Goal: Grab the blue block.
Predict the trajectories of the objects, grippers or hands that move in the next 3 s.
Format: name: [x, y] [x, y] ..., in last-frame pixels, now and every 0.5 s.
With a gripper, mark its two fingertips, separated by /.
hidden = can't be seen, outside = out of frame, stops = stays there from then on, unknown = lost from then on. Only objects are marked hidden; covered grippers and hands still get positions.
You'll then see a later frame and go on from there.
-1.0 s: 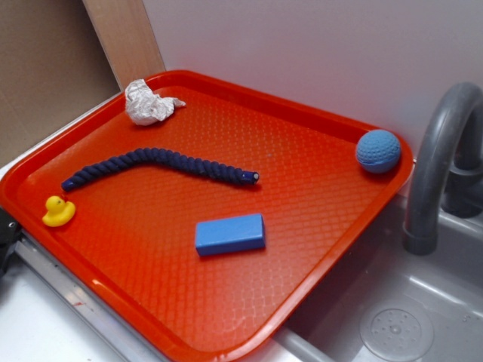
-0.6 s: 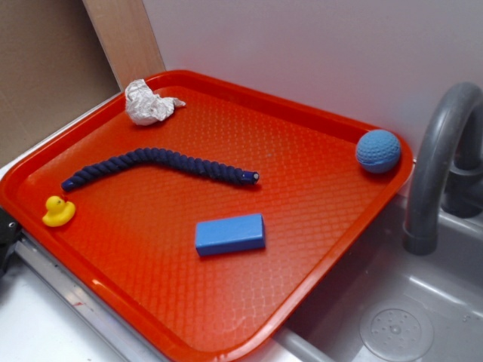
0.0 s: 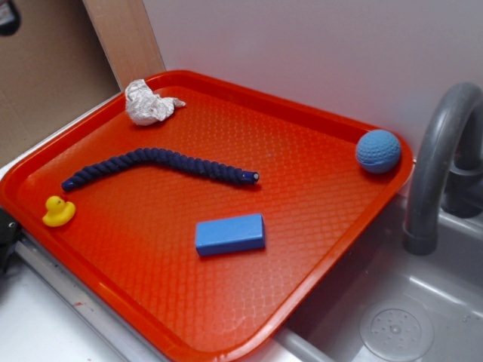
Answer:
blue rectangular block: [230, 235] [230, 235] [230, 235] [230, 235] [230, 235] [226, 238] [203, 213]
robot's right gripper: outside [72, 25]/[85, 50] [159, 90]/[162, 128] [172, 165]/[169, 206] [190, 216]/[185, 258] [197, 223]/[196, 257] [166, 200]/[169, 234]

